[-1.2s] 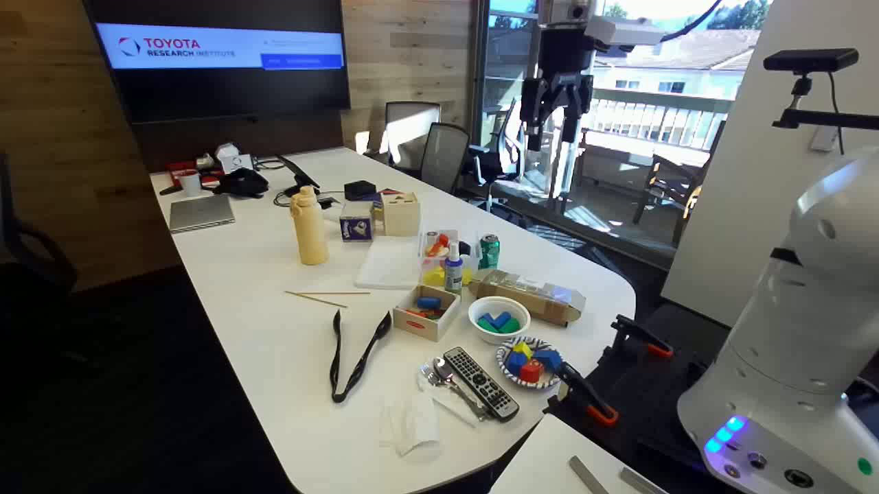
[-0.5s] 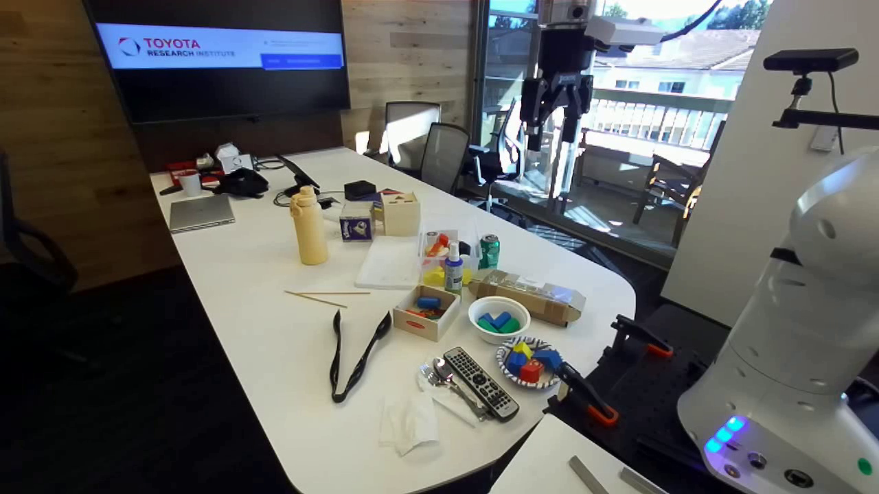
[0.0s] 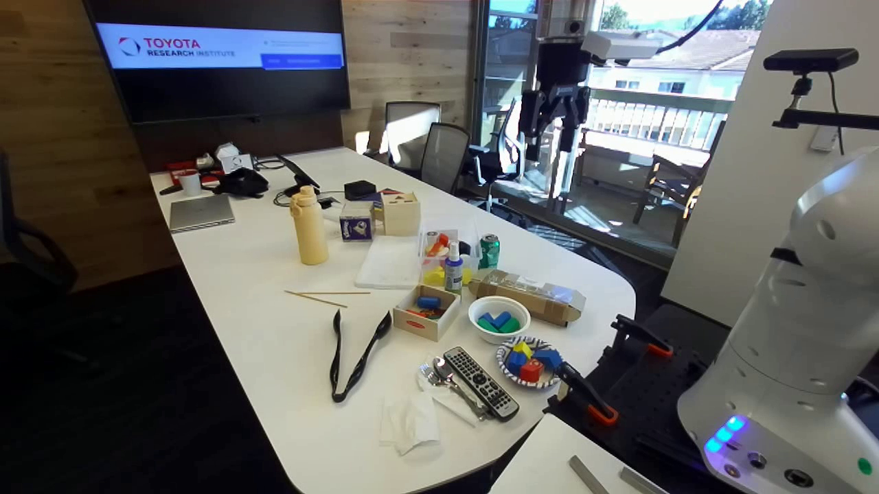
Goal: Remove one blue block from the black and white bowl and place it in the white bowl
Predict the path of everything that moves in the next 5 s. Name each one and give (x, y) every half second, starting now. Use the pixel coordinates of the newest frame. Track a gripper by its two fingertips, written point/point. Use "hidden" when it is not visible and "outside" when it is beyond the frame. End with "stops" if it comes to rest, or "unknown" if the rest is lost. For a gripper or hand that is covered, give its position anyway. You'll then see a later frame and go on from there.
blue block: (548, 360) (548, 360) (548, 360) (548, 360) (548, 360) (548, 360) (547, 352) (545, 342) (543, 331) (530, 324) (515, 319)
gripper: (562, 152)/(532, 160) (557, 243)/(533, 254) (558, 305)/(534, 314) (558, 326)/(533, 337) (560, 339)/(532, 351) (562, 350)/(535, 362) (554, 356)/(538, 363) (555, 354)/(545, 358) (551, 335)/(541, 340) (528, 309)/(517, 314) (516, 311)/(505, 315)

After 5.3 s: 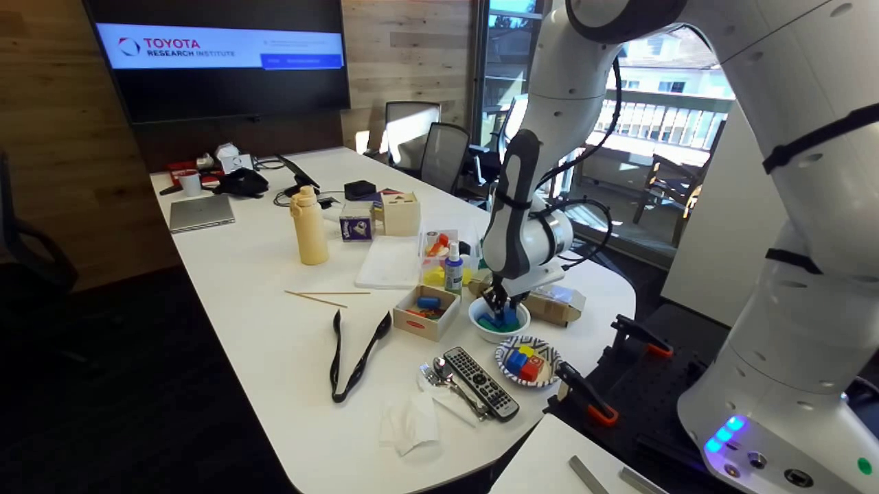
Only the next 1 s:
gripper: (512, 313)/(501, 317) (511, 308)/(493, 315) (529, 294)/(498, 305)

